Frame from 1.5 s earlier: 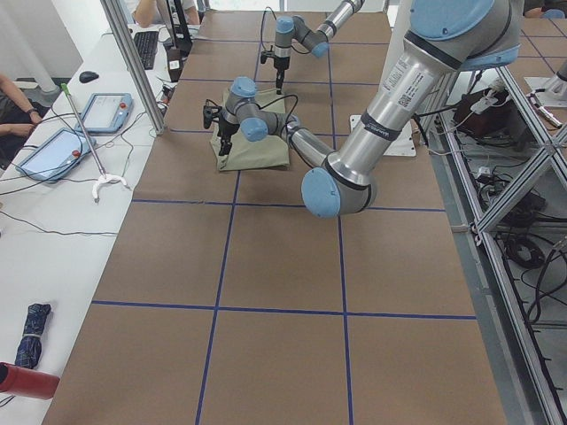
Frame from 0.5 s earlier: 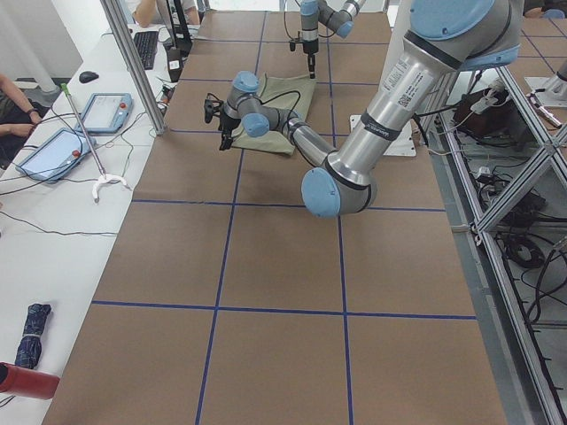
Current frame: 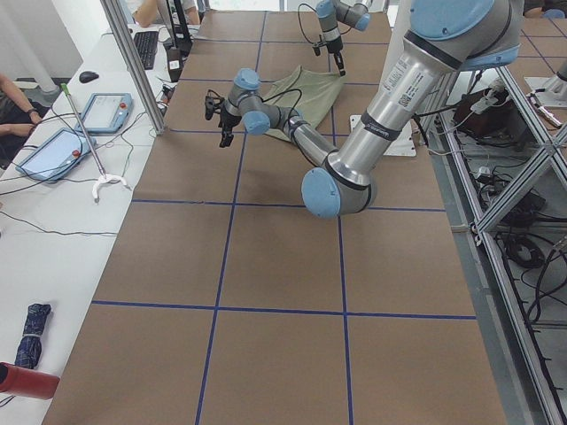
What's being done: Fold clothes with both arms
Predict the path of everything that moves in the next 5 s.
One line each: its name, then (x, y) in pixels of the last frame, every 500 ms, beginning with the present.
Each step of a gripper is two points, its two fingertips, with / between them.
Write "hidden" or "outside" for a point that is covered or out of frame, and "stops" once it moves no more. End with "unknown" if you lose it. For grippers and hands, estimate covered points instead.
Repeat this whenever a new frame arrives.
olive green shirt: (299, 105) (299, 105) (299, 105) (299, 104) (299, 104) (299, 104) (299, 104) (284, 113) (271, 121) (260, 128) (254, 130)
robot's left gripper: (222, 147)/(221, 129) (224, 145)/(223, 127) (263, 142)/(259, 124) (301, 143)/(293, 127) (305, 148)/(297, 134) (301, 145)/(298, 139) (295, 141)/(295, 140) (263, 144)/(263, 143) (227, 146)/(227, 145) (203, 139)/(203, 138) (195, 136)/(195, 132)
robot's right gripper: (342, 77)/(342, 77) (345, 75)/(344, 72) (317, 66)/(317, 62) (303, 63)/(304, 59) (301, 62)/(303, 58) (301, 61)/(302, 58) stops

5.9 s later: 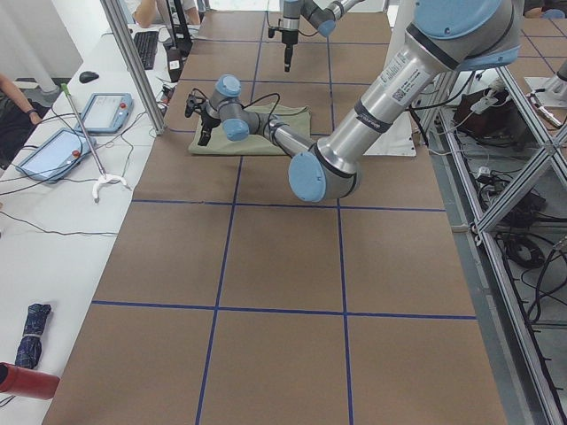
robot's left gripper: (203, 146)/(206, 128) (222, 143)/(225, 124) (228, 147)/(231, 127) (228, 147)/(231, 128) (228, 147)/(232, 128) (228, 147)/(232, 127) stops
robot's right gripper: (285, 77)/(287, 72) (273, 98)/(273, 88) (267, 111)/(266, 98) (266, 117)/(265, 102) (269, 117)/(267, 102) (270, 117)/(268, 102) (271, 116)/(269, 101) (270, 115)/(268, 100) (270, 114)/(268, 99) (268, 111)/(266, 96) (269, 107)/(266, 92)

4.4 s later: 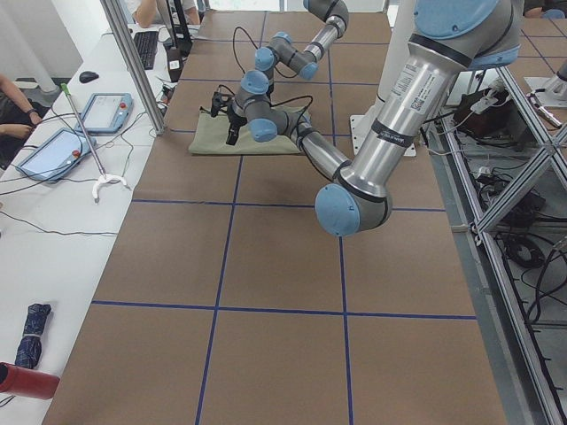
robot's left gripper: (229, 144)/(232, 124) (229, 143)/(233, 123) (230, 140)/(233, 121) (230, 139)/(233, 120) (243, 145)/(245, 125) (285, 145)/(280, 127) (310, 148)/(302, 132) (313, 152)/(304, 137) (314, 154)/(305, 139) stops
robot's right gripper: (268, 112)/(266, 97) (269, 108)/(267, 93) (270, 102)/(267, 88) (266, 99)/(263, 85) (265, 97)/(262, 84) (273, 90)/(270, 78) stops

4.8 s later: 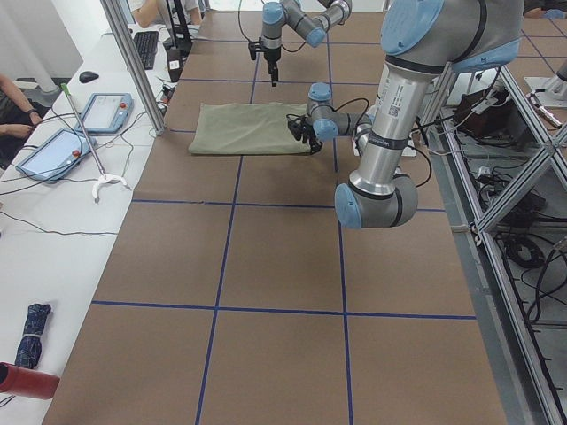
robot's left gripper: (312, 154)/(305, 144) (309, 151)/(306, 146) (308, 146)/(307, 145) (314, 143)/(314, 142) (316, 138)/(316, 137) stops
robot's right gripper: (274, 88)/(271, 76) (274, 88)/(271, 76) (275, 87)/(272, 76) (282, 89)/(282, 78) (298, 99)/(301, 88) (305, 108)/(311, 98) (307, 112)/(315, 103) (308, 116)/(316, 106) (308, 117)/(317, 107) (311, 116)/(314, 112) (312, 115)/(313, 115)

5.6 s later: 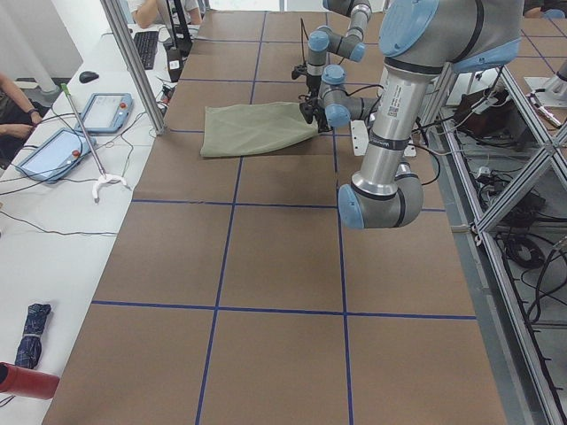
olive green shirt: (258, 128) (266, 129) (274, 131) (272, 132) (263, 135) (261, 135) stops
robot's left gripper: (321, 132)/(321, 131) (341, 125)/(341, 124) (333, 120)/(333, 119) (299, 120)/(299, 119) (273, 126)/(273, 125) (257, 128)/(256, 127) (238, 133)/(237, 131) (225, 142)/(221, 125) (213, 151)/(213, 133) (181, 189)/(191, 169) (164, 256)/(185, 236)
robot's right gripper: (313, 111)/(313, 111) (328, 102)/(329, 101) (321, 95)/(321, 95) (290, 92)/(290, 92) (265, 96)/(266, 96) (253, 102)/(254, 102) (242, 104)/(245, 103) (228, 102)/(240, 98) (227, 91)/(239, 85) (237, 56)/(242, 47) (257, 24)/(257, 16)

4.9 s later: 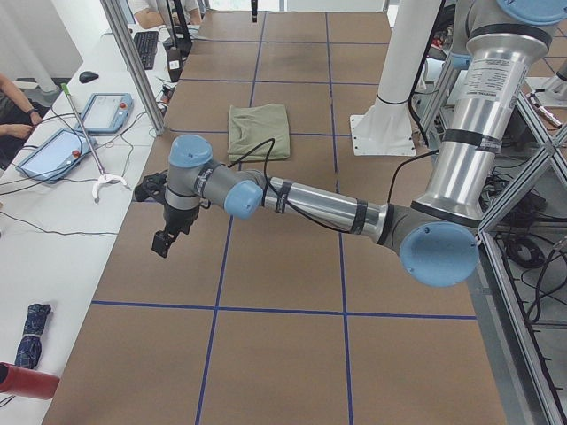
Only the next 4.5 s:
robot's left gripper: (163, 249)/(183, 228) (181, 300)/(206, 278) (188, 310)/(214, 286) (202, 313)/(219, 285) (224, 302)/(233, 272) (237, 310)/(246, 280) (241, 314)/(252, 284) stops
robot's right gripper: (254, 27)/(254, 19) (274, 13)/(272, 5) (281, 13)/(280, 6) (282, 14)/(281, 6) (283, 14)/(281, 7) stops

